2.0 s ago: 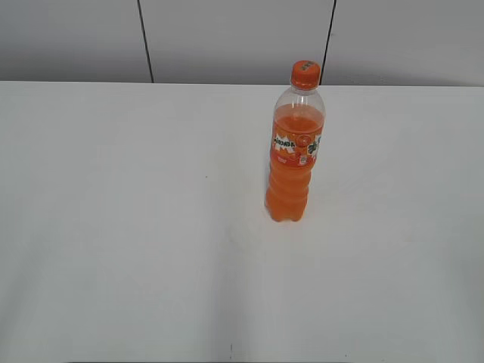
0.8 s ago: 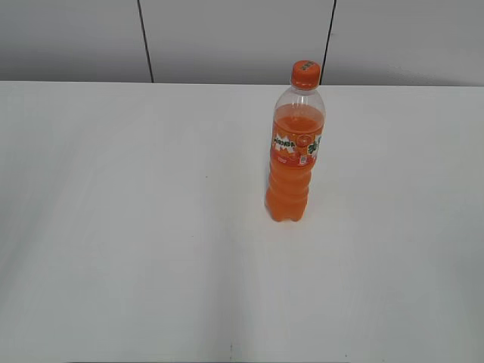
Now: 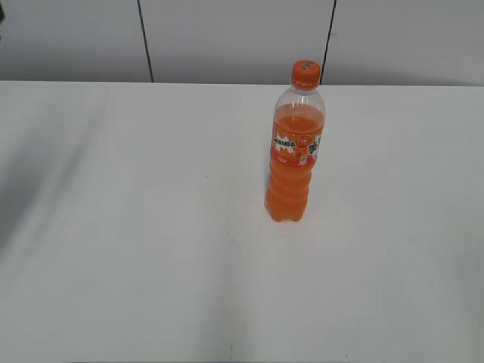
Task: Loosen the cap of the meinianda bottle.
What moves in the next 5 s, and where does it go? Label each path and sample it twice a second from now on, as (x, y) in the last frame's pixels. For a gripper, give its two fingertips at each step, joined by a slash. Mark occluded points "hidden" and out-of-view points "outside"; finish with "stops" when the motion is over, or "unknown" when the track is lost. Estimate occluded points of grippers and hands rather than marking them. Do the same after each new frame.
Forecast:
robot's left gripper: outside (65, 43)/(99, 57) (125, 112)/(147, 131) (182, 136)/(199, 160) (222, 152)/(238, 178) (246, 161)/(262, 189) (268, 162)/(285, 190) (284, 159)/(302, 189) (287, 154)/(307, 182) (291, 151)/(312, 177) (295, 161)/(316, 187)

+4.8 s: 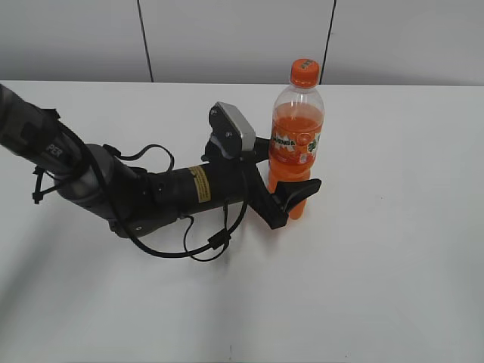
orange Mirinda soda bottle: (295, 144) (295, 144) (295, 144) (295, 144) (274, 144) (260, 152) (246, 160) (237, 165) stops
robot's left gripper: (295, 153)/(316, 180) (298, 156)/(319, 182) (300, 153)/(320, 178) (303, 156)/(317, 175) (286, 157)/(296, 177) (252, 160)/(260, 181) (247, 176)/(255, 196) (252, 183)/(260, 203) stops

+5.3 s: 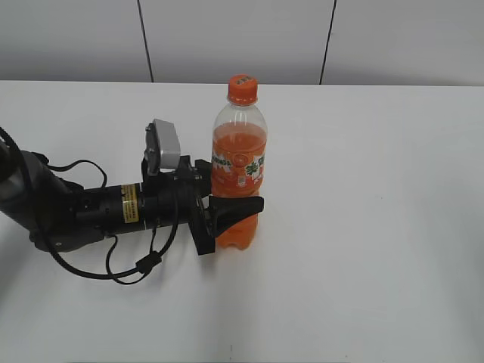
robot's right gripper: outside outside outside (396, 77)/(441, 81) (286, 57)/(334, 64) (241, 50)/(292, 61) (210, 65)/(261, 73) (210, 72)/(260, 77) (197, 77)/(249, 77) (207, 86)/(258, 83) (207, 86)/(257, 83)

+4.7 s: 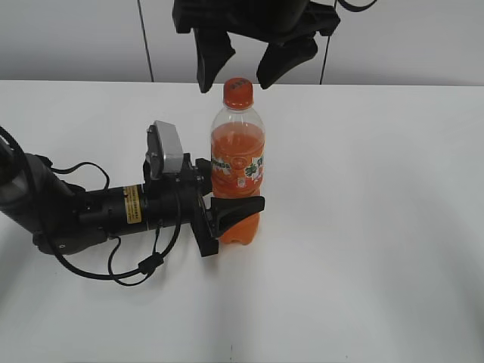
robot's right gripper: (207, 86)/(257, 83) (209, 90)/(258, 87) (213, 90)/(259, 86) (218, 90)/(254, 87) (218, 91)/(253, 88) (218, 95)/(252, 92) (224, 97)/(246, 91) (223, 105)/(232, 88) (228, 109)/(223, 89) (233, 109)/(220, 89) (234, 118)/(216, 81)

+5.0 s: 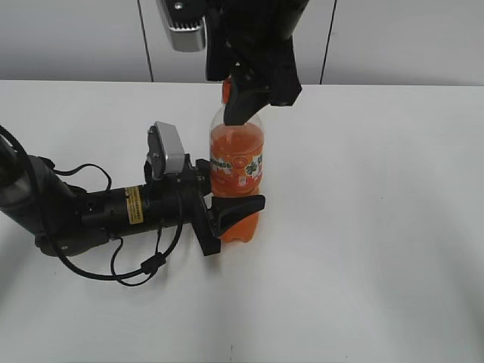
robot's right gripper: (234, 118)/(216, 81) (212, 102)/(216, 64) (213, 31)/(264, 31) (200, 38)/(252, 45) (209, 98)/(255, 98) (208, 94)/(254, 94) (222, 93)/(256, 91) (228, 93)/(250, 89) (234, 98)/(243, 82) (236, 101)/(230, 81) (234, 89)/(230, 82)

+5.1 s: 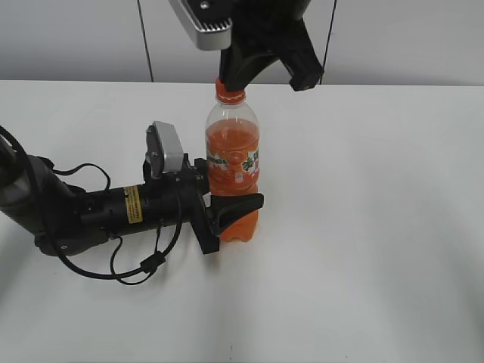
robot's right gripper: (232, 86)/(230, 84) (224, 93)/(228, 65) (205, 25)/(243, 27) (187, 58)/(242, 64) (206, 81)/(256, 81) (209, 82)/(258, 80) (212, 91)/(261, 88) (230, 88)/(252, 86) (224, 89)/(250, 87) (224, 91)/(250, 89) (224, 96)/(248, 93)

